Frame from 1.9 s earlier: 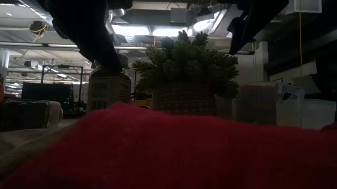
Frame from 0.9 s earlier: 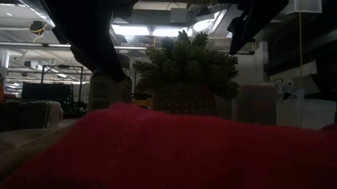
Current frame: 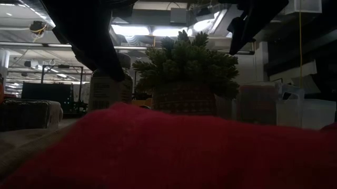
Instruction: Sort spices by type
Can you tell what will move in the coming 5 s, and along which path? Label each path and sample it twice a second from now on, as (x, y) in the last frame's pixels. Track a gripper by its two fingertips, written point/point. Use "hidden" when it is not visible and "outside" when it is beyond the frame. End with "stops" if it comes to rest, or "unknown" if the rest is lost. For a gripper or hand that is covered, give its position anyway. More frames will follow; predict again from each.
large spice bottle with white label: (111, 88) (113, 68) (117, 34) (131, 15) (156, 12) (165, 11) (170, 10) (174, 9) (179, 11) (183, 26) hidden
robot's left gripper: (120, 85)/(121, 80) (122, 67)/(124, 56) (124, 27)/(124, 7) (133, 21)/(136, 2) (156, 14)/outside (167, 7)/outside (168, 5)/outside (168, 5)/outside outside (152, 11)/outside (149, 16)/(152, 5)
robot's right gripper: (246, 41)/(235, 54) (246, 41)/(234, 54) (246, 41)/(234, 54) (209, 11)/(204, 31) outside/(185, 12) outside/(181, 12) (168, 0)/(172, 18) (168, 7)/(171, 17) (176, 16)/(178, 24) (184, 30)/(186, 36) (191, 58)/(195, 60)

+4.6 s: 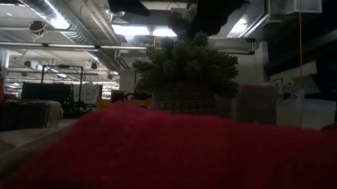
robot's left gripper: (150, 14)/(154, 1) (150, 20)/(153, 10) (147, 38)/(153, 35) (146, 43)/(152, 41) stops
robot's right gripper: (186, 38)/(188, 43) (193, 64)/(197, 65) (199, 82)/(203, 84) (197, 88)/(203, 91) (195, 103)/(201, 104) (195, 108)/(201, 109) (195, 109)/(202, 110) (193, 109)/(202, 109) (192, 104)/(197, 105) (189, 102)/(195, 103) (189, 101)/(194, 102)

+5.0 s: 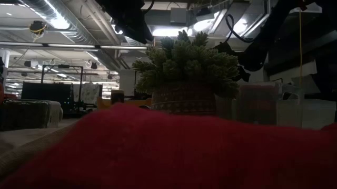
robot's left gripper: (146, 43)/(152, 41) (146, 43)/(152, 41) (147, 43)/(153, 41) (167, 50)/(175, 50) (168, 82)/(178, 81) (176, 84)/(186, 81) (171, 86)/(181, 84) (174, 87)/(184, 83) (176, 85)/(186, 82) (179, 84)/(189, 80) (179, 83)/(188, 81)
robot's right gripper: (189, 101)/(194, 102) (189, 85)/(195, 87) (191, 79)/(196, 82) (189, 81)/(195, 83) (187, 83)/(192, 85) (187, 82)/(192, 84) (186, 81)/(190, 83) (186, 78)/(190, 81) (186, 84)/(190, 86) (190, 96)/(195, 96) (190, 97)/(195, 98)

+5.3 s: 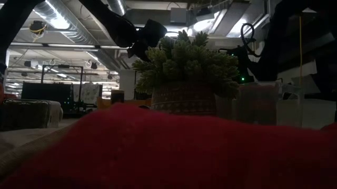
robot's left gripper: (179, 83)/(189, 81) (175, 77)/(183, 75) (160, 77)/(165, 76) (146, 86)/(140, 85) (151, 82)/(130, 86) (156, 92)/(131, 100) (156, 99)/(133, 110) (159, 110)/(135, 120) (156, 118)/(132, 127) (158, 116)/(142, 123) (178, 101)/(165, 110)
robot's right gripper: (189, 98)/(196, 98) (189, 95)/(195, 96) (189, 87)/(196, 89) (191, 77)/(198, 80) (191, 67)/(196, 72) (191, 57)/(194, 63) stops

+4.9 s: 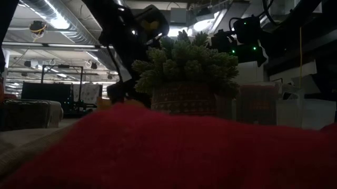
robot's left gripper: (174, 105)/(160, 113) (184, 93)/(174, 101) (190, 82)/(184, 90) (197, 69)/(194, 75) (206, 50)/(209, 54) (205, 41)/(212, 39) (206, 37)/(214, 32) (206, 37)/(214, 32) (210, 32)/(217, 26) (211, 30)/(218, 24) (210, 33)/(219, 27)
robot's right gripper: (191, 58)/(194, 64) (191, 58)/(194, 64) (193, 50)/(196, 56) (200, 49)/(202, 53) (219, 51)/(219, 54) (231, 48)/(229, 53) (222, 44)/(220, 49) (211, 42)/(208, 46) (207, 39)/(206, 43) (207, 40)/(206, 42) (219, 48)/(219, 50)

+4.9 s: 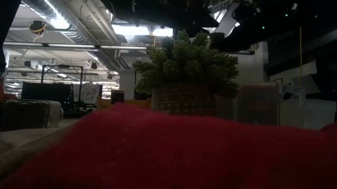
small spice jar with dark lid: (217, 49) (237, 62) (252, 81) (259, 92) (266, 102) hidden hidden hidden hidden hidden hidden
robot's left gripper: (210, 32)/(219, 25) (205, 38)/(214, 33) (198, 50)/(207, 46) (198, 50)/(207, 46) (198, 50)/(207, 46) (198, 50)/(207, 46) (189, 66)/(195, 65) (149, 83)/(152, 83) (122, 98)/(122, 99) (122, 108)/(122, 112) (124, 111)/(124, 115)
robot's right gripper: (214, 47)/(214, 50) (234, 59)/(236, 62) (248, 80)/(251, 83) (248, 93)/(252, 96) (253, 102)/(257, 104) (253, 102)/(258, 104) (254, 98)/(259, 100) (256, 88)/(260, 91) (255, 84)/(259, 87) stops

